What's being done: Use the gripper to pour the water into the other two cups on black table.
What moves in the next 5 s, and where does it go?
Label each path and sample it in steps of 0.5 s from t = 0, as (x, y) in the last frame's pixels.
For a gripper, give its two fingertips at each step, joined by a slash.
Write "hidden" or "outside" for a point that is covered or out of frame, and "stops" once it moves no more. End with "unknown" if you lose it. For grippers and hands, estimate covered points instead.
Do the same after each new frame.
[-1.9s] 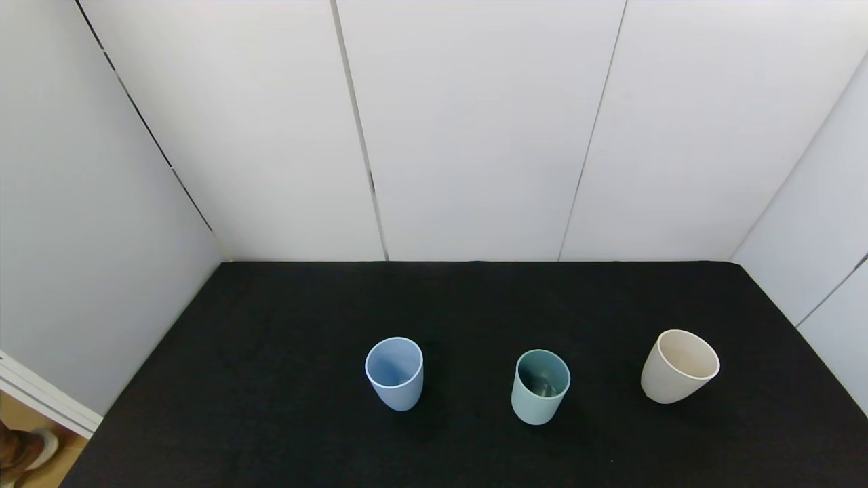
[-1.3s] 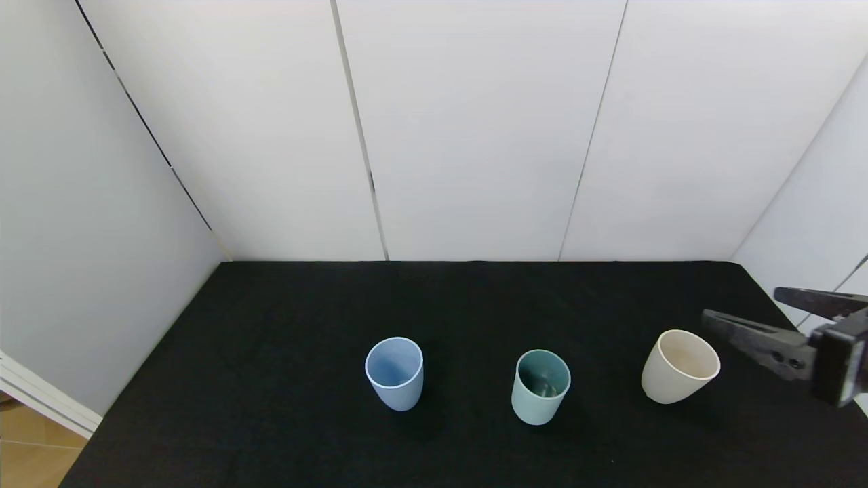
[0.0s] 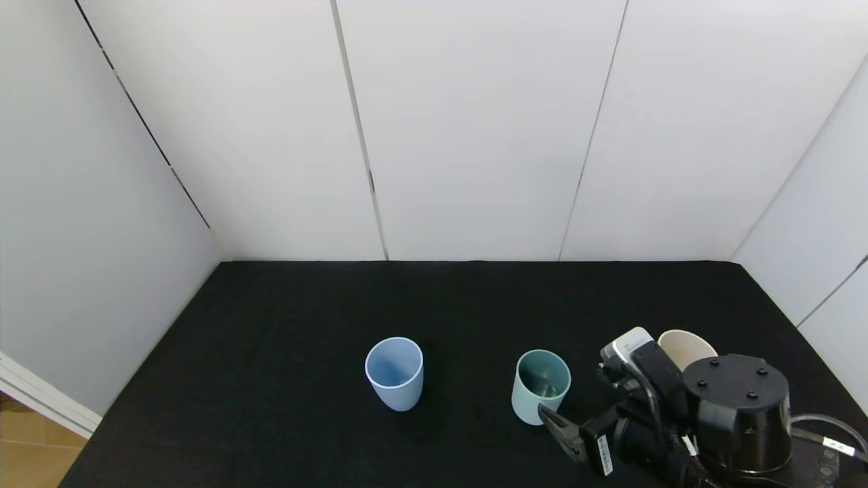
teal cup: (540, 386) (540, 386) (540, 386) (540, 386) (542, 383) (551, 366) (589, 327) (654, 287) (728, 276) (776, 283) (777, 295)
robot's right gripper: (544, 409)/(601, 375) (524, 416)/(577, 383) (513, 400)/(565, 373) (510, 398)/(560, 373) (519, 392)/(554, 375) (522, 380)/(558, 363) (557, 333)/(595, 320) (618, 293)/(661, 280) (696, 280)/(742, 267) (753, 300)/(800, 281) (766, 325)/(808, 296)

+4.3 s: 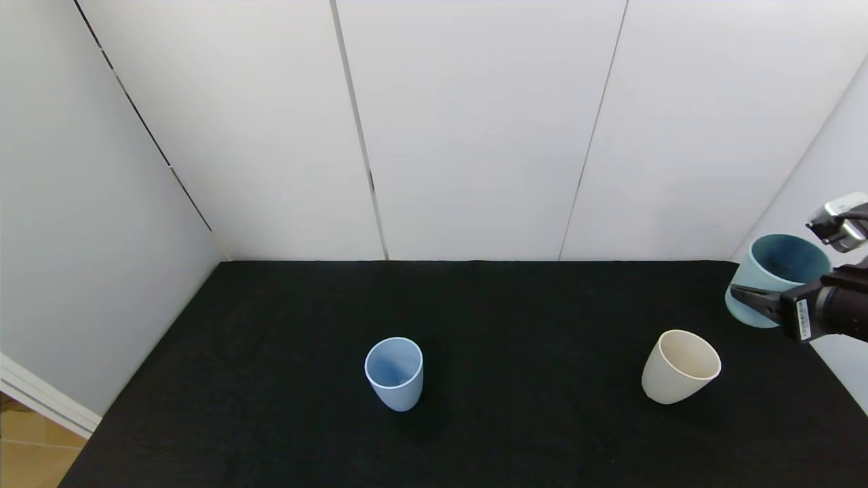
teal cup: (776, 279) (777, 291) (778, 303) (774, 313) (757, 313) (749, 314) stops
robot's right gripper: (740, 289)/(787, 273) (762, 318)/(807, 293) (768, 334)/(805, 300) (768, 338)/(797, 298) (751, 337)/(773, 295) (752, 334)/(768, 289) (745, 336)/(758, 292) (747, 335)/(753, 289) (749, 331)/(752, 286) (753, 328)/(753, 282) (755, 328)/(754, 282)

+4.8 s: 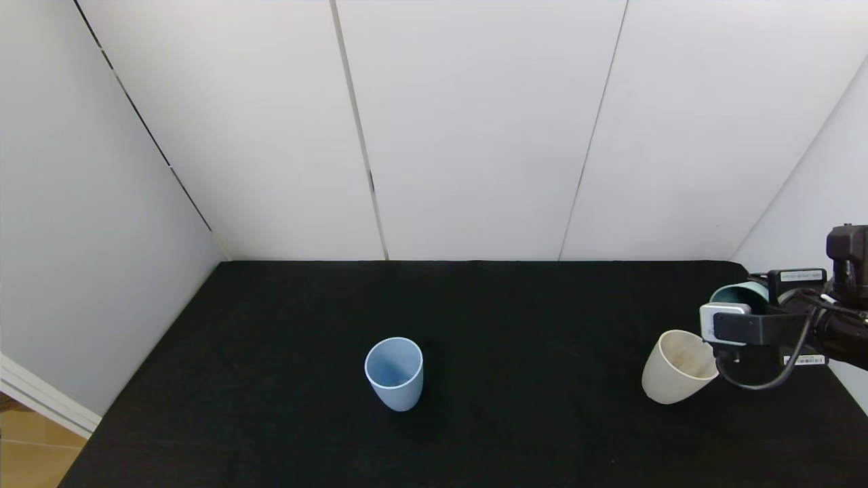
teal cup: (742, 313) (743, 314) (746, 302) (736, 277) (685, 249) (592, 237) (510, 239) (457, 251) (423, 284) (432, 295) (441, 297)
robot's right gripper: (755, 327)/(754, 281) (756, 328)/(755, 282) (751, 328)/(762, 283) (735, 299)/(765, 259) (672, 272)/(705, 230) (583, 254)/(615, 210) (509, 264)/(536, 219) (471, 270)/(485, 221) (435, 299)/(440, 251) (429, 320)/(425, 274) (439, 313)/(430, 271)

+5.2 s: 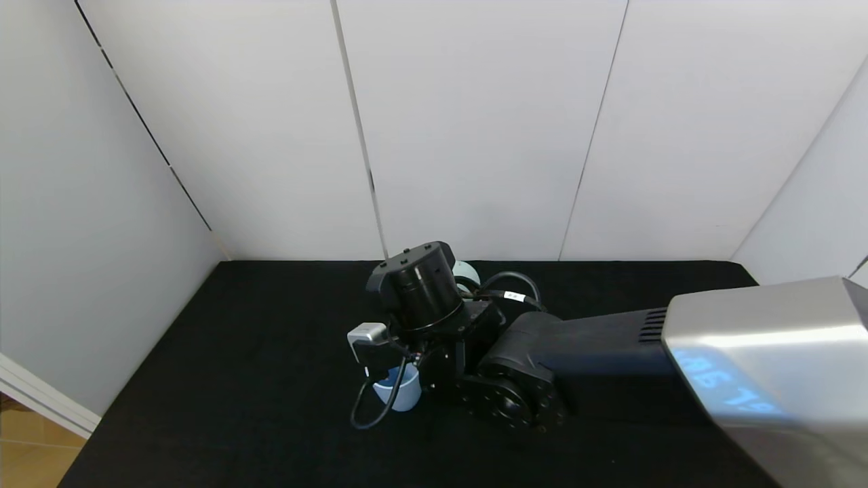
teal cup: (442, 297) (441, 291) (439, 287) (435, 287) (430, 288) (474, 275) (550, 268) (591, 293) (582, 330) (567, 358) (558, 378)
robot's right gripper: (444, 312)/(432, 271) (443, 306)/(427, 267) (442, 302)/(425, 263) (437, 305)/(423, 265) (435, 316)/(439, 271) (473, 293)/(504, 252) (541, 285)/(586, 257) (568, 304)/(615, 288) (551, 341)/(595, 327) (537, 370)/(578, 356) (531, 389)/(570, 374)

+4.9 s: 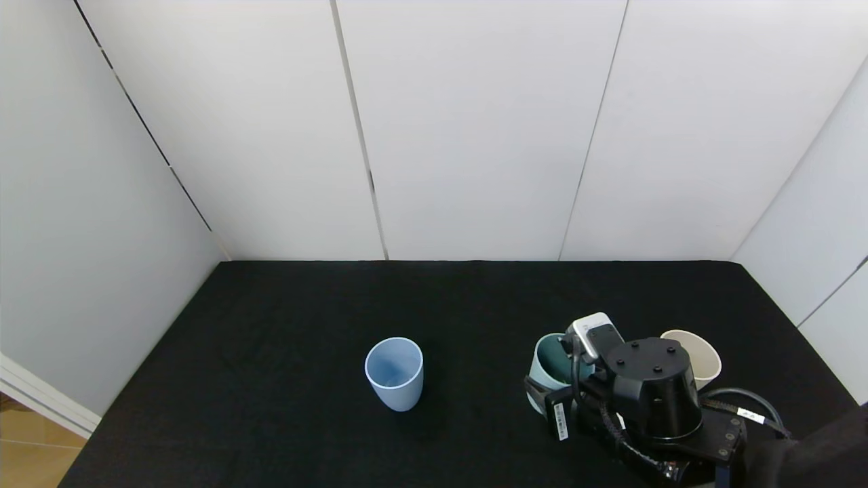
teal cup: (559, 374) (557, 387) (556, 396) (556, 400) (555, 403) stops
robot's right gripper: (532, 382)/(572, 368) (531, 400)/(570, 385) (531, 403)/(569, 388) (531, 406)/(569, 391) (530, 409)/(568, 393) (523, 411)/(573, 391) (522, 394)/(577, 372) (540, 368)/(602, 344) (614, 357)/(687, 331) (755, 368)/(848, 348) outside

